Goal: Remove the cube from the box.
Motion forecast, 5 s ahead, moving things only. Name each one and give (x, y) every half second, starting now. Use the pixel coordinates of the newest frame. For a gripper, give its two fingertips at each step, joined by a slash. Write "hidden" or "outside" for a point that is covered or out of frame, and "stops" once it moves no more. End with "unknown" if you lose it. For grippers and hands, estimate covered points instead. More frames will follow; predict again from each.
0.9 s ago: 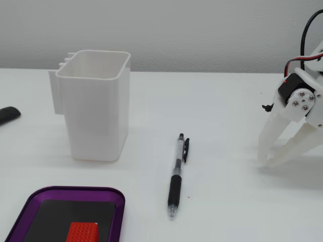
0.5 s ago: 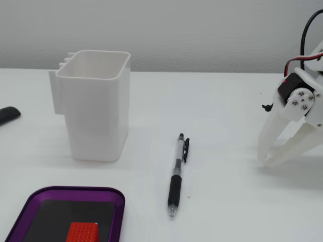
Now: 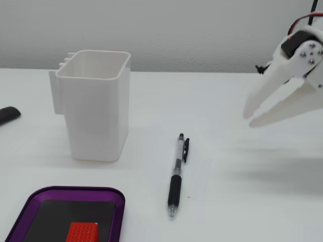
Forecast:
red block: (82, 239) (82, 239) (82, 239) (82, 239) (82, 239) (86, 206) (91, 173) (139, 134) (218, 128) (261, 175) (265, 187)
white robot gripper: (246, 117)/(251, 126) (231, 136)/(244, 140) (87, 181)/(165, 185) (32, 210)/(110, 227) (42, 234)/(112, 241) (54, 199)/(113, 207) (66, 163)/(114, 173) (117, 124)/(157, 129) (199, 122)/(233, 121) (243, 168)/(273, 166) (247, 180)/(277, 178)

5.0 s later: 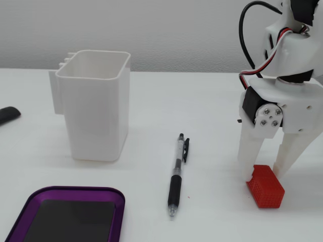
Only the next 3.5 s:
red block: (265, 187) (234, 175) stops
white robot gripper: (247, 180)/(277, 178) (223, 144)/(264, 148) (228, 85)/(264, 104) (237, 146)/(266, 161) (251, 153)/(265, 163) (259, 156)/(265, 163) stops

